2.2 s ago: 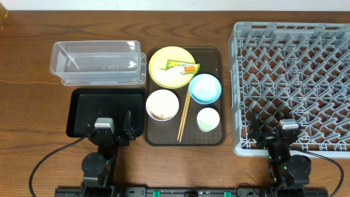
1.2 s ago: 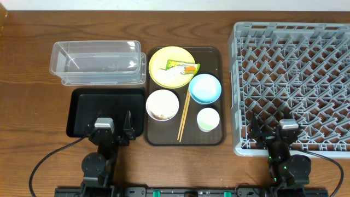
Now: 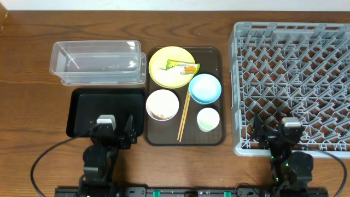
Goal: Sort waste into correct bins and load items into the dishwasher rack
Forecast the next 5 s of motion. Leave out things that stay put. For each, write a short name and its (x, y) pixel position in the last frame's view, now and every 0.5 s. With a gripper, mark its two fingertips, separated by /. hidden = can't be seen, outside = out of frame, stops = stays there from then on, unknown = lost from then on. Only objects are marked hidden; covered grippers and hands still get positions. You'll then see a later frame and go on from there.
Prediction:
crumpled white tissue: (170, 73) (170, 73) (170, 73) (170, 73) (170, 73) (170, 73) hidden hidden (111, 65) stops
robot's left gripper: (105, 117)/(131, 116) (105, 106)/(132, 104) (111, 77)/(138, 76) (145, 54)/(168, 64) (159, 65)/(178, 76) (166, 74)/(171, 78) (164, 66)/(165, 67) (117, 55)/(121, 53) (129, 51)/(146, 48) (163, 56)/(178, 73) (165, 57)/(179, 76)
robot's right gripper: (256, 114)/(286, 113) (258, 102)/(289, 102) (256, 94)/(286, 94) stops

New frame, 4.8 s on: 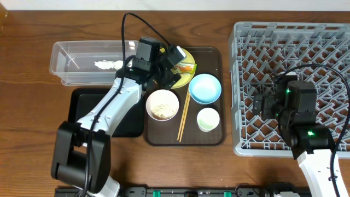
yellow-green snack wrapper: (179, 67) (179, 67) (179, 67) (179, 66) hidden (127, 56) (106, 62) (103, 66) stops
robot's left gripper: (163, 56)/(179, 74) (167, 55)/(180, 73) (172, 59)/(182, 78) (177, 67)/(181, 75) (178, 71)/(178, 72) (148, 45)/(149, 45) (101, 50)/(113, 44) (128, 69)/(144, 64) (163, 102)/(179, 102) (174, 108)/(184, 109) (173, 107)/(184, 108)

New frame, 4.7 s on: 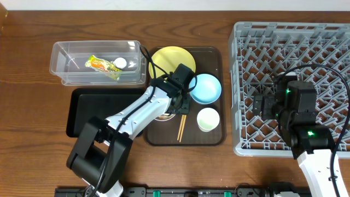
pale pink bowl: (162, 105) (162, 105) (152, 102) (141, 98) (133, 97) (134, 100) (124, 98) (122, 96) (120, 94) (134, 95) (152, 96)
rice leftovers: (162, 110) (162, 110) (151, 107) (138, 104) (128, 104) (125, 114) (123, 114) stops
robot's left gripper: (173, 107)/(184, 108) (176, 108)/(185, 109) (179, 109)/(179, 109) (161, 98)/(161, 98) (141, 95)/(141, 94) (134, 92)/(134, 91) (119, 87)/(119, 87) (118, 87)/(117, 87) (116, 85)/(116, 85) (118, 86)/(117, 86) (161, 94)/(162, 94)

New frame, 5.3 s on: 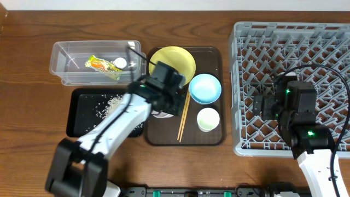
white cup: (208, 120) (208, 120) (208, 120) (206, 121) (199, 109) (199, 80) (207, 75) (211, 81) (213, 84) (214, 85) (222, 84)
robot's left gripper: (178, 106)/(179, 106) (176, 105)/(187, 109) (182, 96)/(194, 102) (195, 114)/(203, 119) (195, 113)/(196, 113) (191, 66)/(191, 65) (205, 81)/(206, 81) (209, 86)/(209, 86) (211, 89)/(211, 89) (211, 89)/(211, 89) (202, 83)/(208, 77)
robot's right gripper: (255, 96)/(286, 96) (255, 96)/(286, 96) (255, 96)/(286, 96) (255, 96)/(286, 96) (256, 93)/(286, 92) (227, 92)/(249, 83) (213, 93)/(223, 74) (213, 97)/(217, 77) (213, 96)/(217, 79) (214, 94)/(216, 80) (216, 90)/(223, 81)

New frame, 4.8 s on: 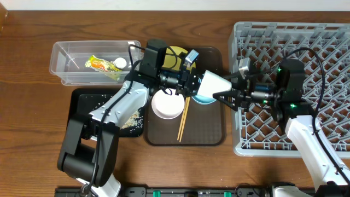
white cup: (214, 85) (236, 81) (284, 96) (291, 102) (283, 107) hidden hidden hidden (283, 107) stops
light blue bowl: (205, 89) (205, 89) (205, 89) (205, 89) (205, 89) (205, 89) (205, 89) (205, 89) (204, 88) (214, 76) (255, 32)
robot's left gripper: (209, 89)/(213, 84) (177, 84)/(190, 79) (141, 86)/(163, 83) (139, 87)/(161, 84) (138, 88)/(161, 85) (123, 101)/(148, 97) (100, 112)/(124, 98) stops
robot's right gripper: (214, 93)/(218, 81) (238, 85)/(250, 81) (280, 97)/(298, 99) (286, 99)/(303, 103) (273, 98)/(301, 105) (268, 70)/(292, 73) (211, 67)/(228, 56) (206, 82)/(217, 75) (216, 81)/(216, 81) (228, 72)/(228, 72) (284, 23)/(284, 23)

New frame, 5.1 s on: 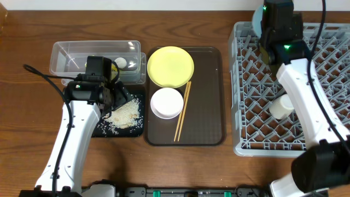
pale pink bowl: (167, 103) (167, 103) (167, 103) (167, 103) (167, 103) (167, 103) (167, 103) (167, 104) (177, 98) (218, 57) (280, 22)
light blue bowl: (264, 22) hidden hidden hidden hidden (249, 57) stops
robot's right gripper: (291, 18)/(291, 18) (286, 30)/(286, 30) (276, 35)/(276, 35) (267, 47)/(267, 47) (245, 49)/(262, 47) (191, 72)/(205, 68) (177, 98)/(184, 96) (182, 101)/(183, 101) (186, 100)/(186, 100) (242, 44)/(242, 44) (319, 23)/(319, 23)

